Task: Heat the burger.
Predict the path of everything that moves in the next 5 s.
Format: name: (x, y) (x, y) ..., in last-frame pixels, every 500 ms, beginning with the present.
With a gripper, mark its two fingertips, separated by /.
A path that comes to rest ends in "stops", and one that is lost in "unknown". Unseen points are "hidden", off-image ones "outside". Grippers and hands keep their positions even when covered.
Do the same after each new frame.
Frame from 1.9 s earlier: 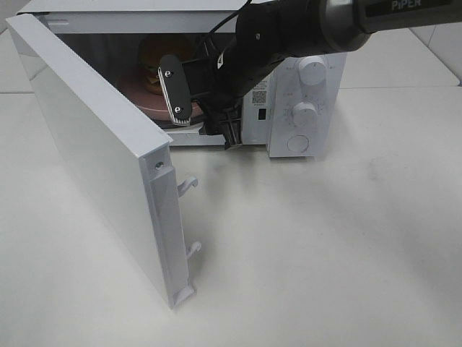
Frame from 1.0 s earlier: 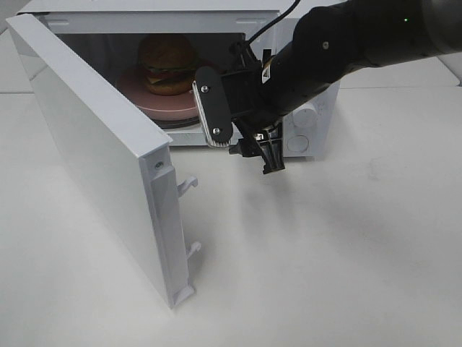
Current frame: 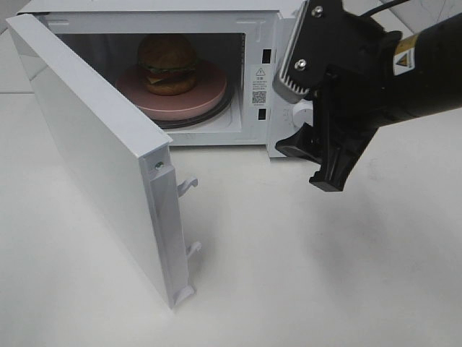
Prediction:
right gripper: (276, 148)/(277, 144) (351, 191)/(348, 180) outside outside outside outside outside outside outside outside outside

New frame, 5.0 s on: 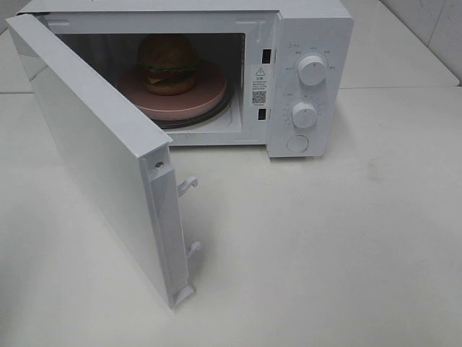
white microwave door: (101, 153) (101, 153) (101, 153) (118, 140) (135, 128) (147, 115) (150, 103) (153, 91) stops
left gripper: outside outside outside outside outside (129, 88)/(133, 93) (172, 74)/(176, 78) (214, 60)/(218, 64) (215, 70)/(220, 73) (217, 79)/(222, 82) (201, 127)/(210, 132)

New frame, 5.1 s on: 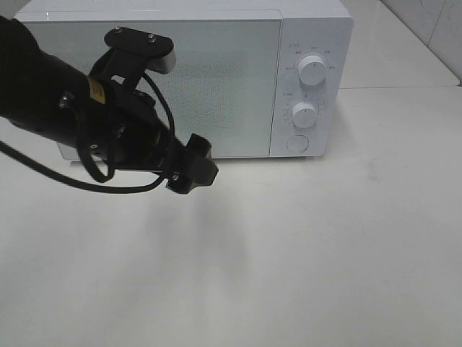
left gripper: (196, 138)/(207, 144) (114, 161)/(126, 168) (2, 116)/(12, 121) outside outside outside outside outside outside outside outside

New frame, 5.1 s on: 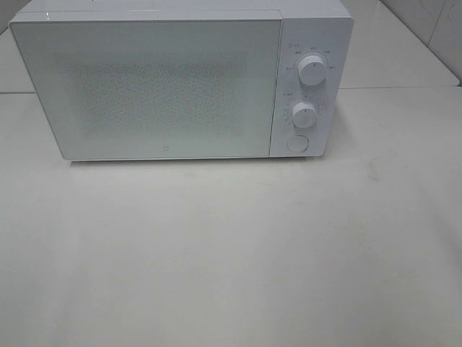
right gripper: outside outside (447, 57)/(453, 54) (417, 86)/(423, 84) (370, 111)/(380, 109) (335, 116)/(355, 115) (301, 121)/(330, 121) (281, 119)/(329, 119) (276, 111)/(324, 111) (277, 104)/(323, 104) (279, 107)/(324, 107)

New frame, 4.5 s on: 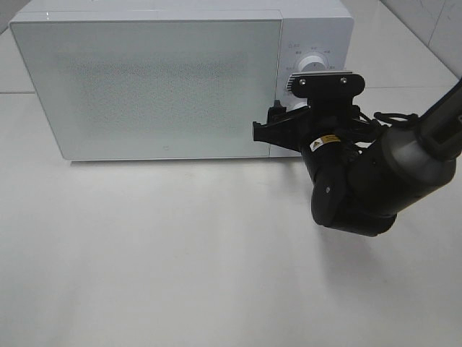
right gripper: (277, 104)/(323, 104) (279, 107)/(324, 107) (282, 108)/(323, 109) (291, 108)/(316, 109) (292, 106)/(315, 114) (296, 116)/(311, 107) (299, 126)/(306, 101) (301, 130)/(305, 100) (302, 135)/(304, 100) (301, 137)/(302, 102) (297, 133)/(304, 114)

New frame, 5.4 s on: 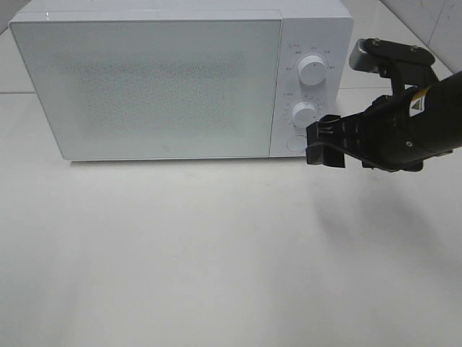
right gripper: (320, 127)/(327, 119) (388, 104)/(397, 97) outside outside outside outside outside outside outside outside (370, 127)/(377, 124)

